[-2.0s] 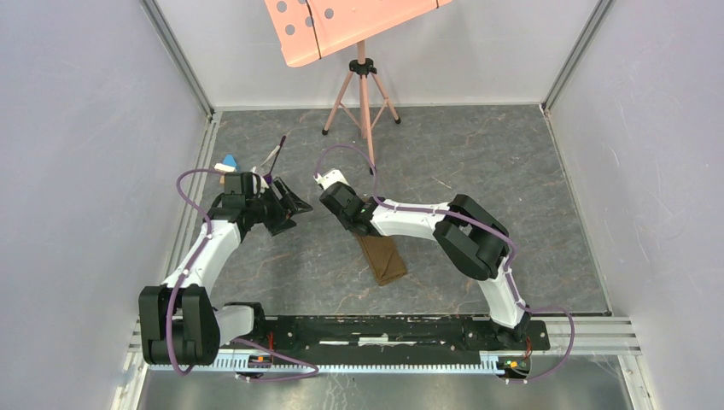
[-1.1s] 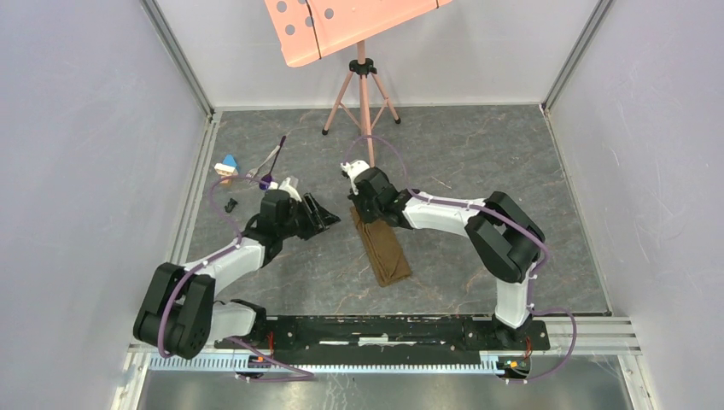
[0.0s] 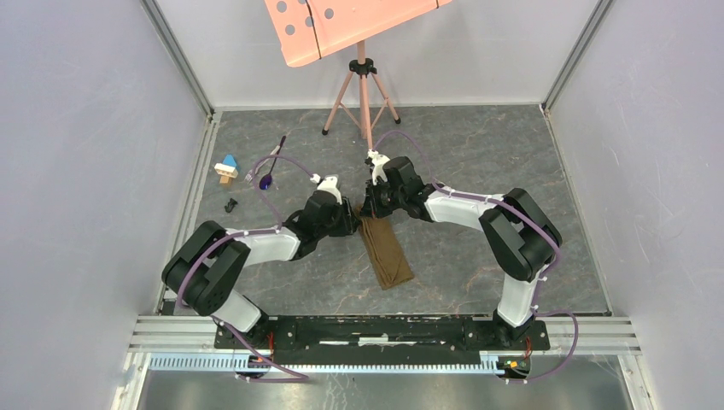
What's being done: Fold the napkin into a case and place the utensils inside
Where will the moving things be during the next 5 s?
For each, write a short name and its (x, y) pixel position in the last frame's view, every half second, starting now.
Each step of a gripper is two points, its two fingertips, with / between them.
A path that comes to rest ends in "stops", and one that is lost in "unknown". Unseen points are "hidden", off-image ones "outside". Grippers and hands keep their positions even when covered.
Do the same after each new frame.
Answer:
robot's right gripper: (361, 213)/(361, 213) (362, 214)/(362, 214) (363, 213)/(363, 213) (362, 214)/(362, 214) (360, 217)/(360, 217) (354, 223)/(354, 223) (355, 229)/(355, 229) (359, 232)/(359, 232) (355, 230)/(355, 230) (357, 230)/(359, 229) (354, 232)/(361, 226)

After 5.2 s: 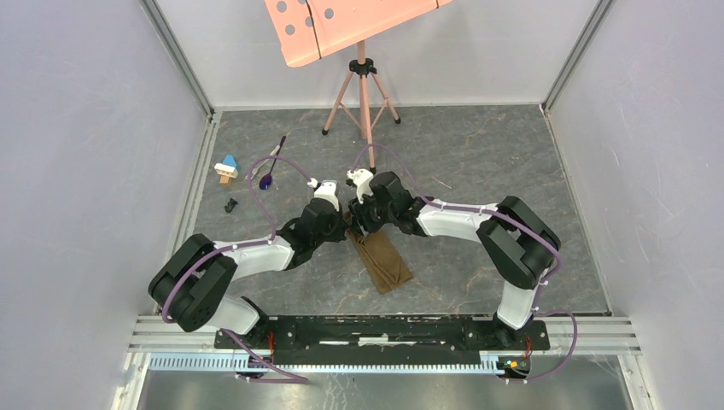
robot's left gripper: (346, 223)/(346, 223) (346, 223)/(346, 223) (346, 223)/(346, 223) (346, 223)/(346, 223) (346, 225)/(346, 225) (346, 226)/(347, 226) (339, 224)/(351, 222) (320, 222)/(333, 215) (336, 230)/(339, 228) stops

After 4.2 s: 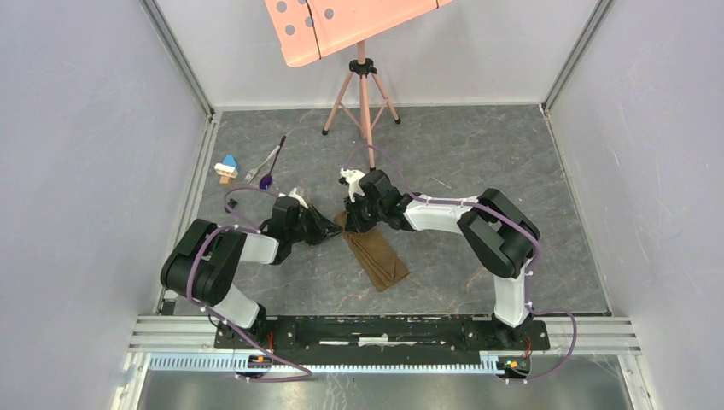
robot's left gripper: (340, 229)/(341, 228) (338, 233)/(340, 230) (339, 233)/(340, 232) (339, 233)/(340, 233) (334, 233)/(337, 230) (337, 216)/(339, 215) (338, 219)/(341, 217) (345, 221)/(346, 220) (335, 219)/(344, 213) (340, 257)/(345, 252) (347, 262)/(351, 257)
robot's right gripper: (347, 227)/(347, 227) (344, 226)/(346, 225) (345, 229)/(348, 227) (343, 224)/(343, 224) (343, 229)/(350, 225) (350, 227)/(350, 227) (350, 233)/(350, 233) (349, 236)/(353, 234) (358, 254)/(368, 238) (363, 259)/(370, 247) (367, 259)/(374, 249)

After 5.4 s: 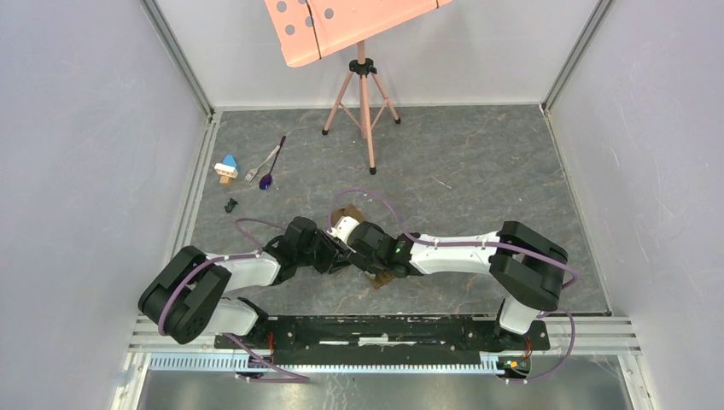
robot's left gripper: (351, 260)/(353, 256) (351, 261)/(354, 257) (355, 261)/(356, 259) (358, 259)/(358, 259) (357, 260)/(357, 260) (356, 260)/(356, 260) (351, 261)/(353, 258) (332, 229)/(338, 223) (350, 232)/(350, 232) stops
robot's right gripper: (366, 263)/(375, 250) (365, 264)/(374, 250) (371, 256)/(371, 256) (366, 260)/(366, 260) (366, 260)/(366, 260) (365, 260)/(365, 260) (364, 259)/(364, 259) (364, 259)/(364, 259) (362, 261)/(365, 258) (357, 263)/(364, 255) (364, 280)/(373, 270)

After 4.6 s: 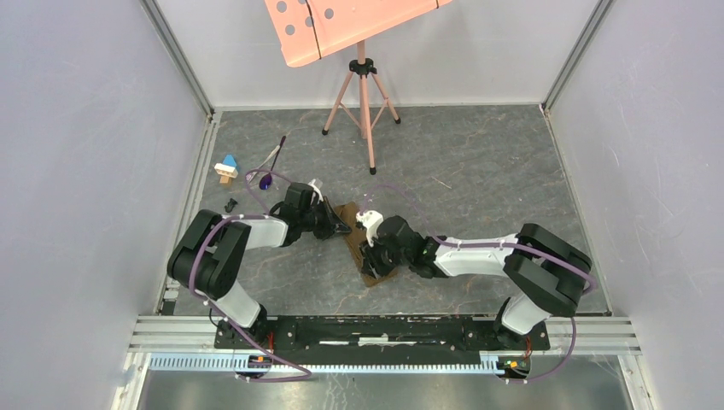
brown folded napkin: (363, 243) (362, 243) (361, 243) (359, 241) (332, 258) (337, 273) (351, 264) (350, 263) (351, 258) (349, 246) (347, 233)
robot's left gripper: (349, 229)/(349, 229) (348, 229)/(350, 227) (302, 214)/(315, 204) (283, 227)/(298, 216) (279, 232)/(294, 222) (285, 225)/(300, 217) (329, 233)/(338, 228) (330, 233)/(338, 228) (321, 218)/(334, 212) (317, 219)/(332, 212) (316, 214)/(331, 207)
robot's right gripper: (362, 270)/(366, 266) (363, 280)/(376, 265) (350, 265)/(366, 251) (363, 254)/(365, 253) (337, 259)/(337, 259) (350, 273)/(350, 273) (366, 236)/(377, 226) (379, 285)/(384, 278) (376, 278)/(384, 266) (368, 301)/(375, 291) (370, 241)/(382, 232)

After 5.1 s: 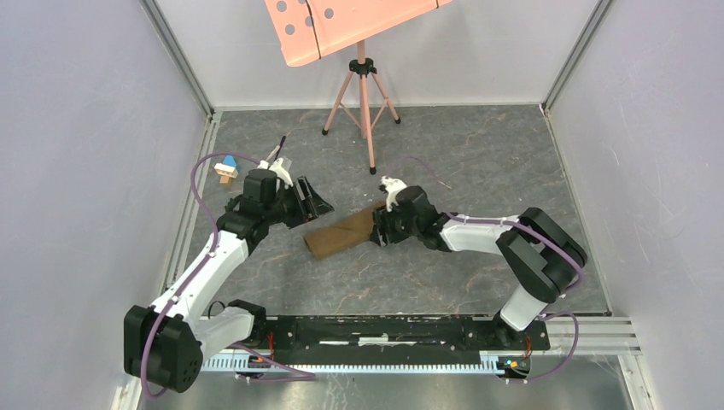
brown folded napkin: (346, 230) (325, 222) (313, 217) (315, 215) (320, 206) (322, 195) (325, 190) (328, 184) (328, 181) (316, 179) (315, 179)
robot's left gripper: (316, 214)/(332, 208) (314, 212)/(330, 205) (308, 221)/(327, 213) (308, 243)/(325, 235) (321, 235)/(334, 222) (318, 215)/(333, 199) (306, 230)/(322, 214) (323, 218)/(331, 206) (321, 208)/(326, 203) (292, 204)/(301, 198) (249, 177)/(266, 162)
robot's right gripper: (372, 236)/(386, 230) (354, 221)/(364, 221) (326, 185)/(342, 181) (348, 217)/(363, 212) (356, 221)/(371, 215) (364, 223)/(380, 215) (368, 228)/(383, 219) stops

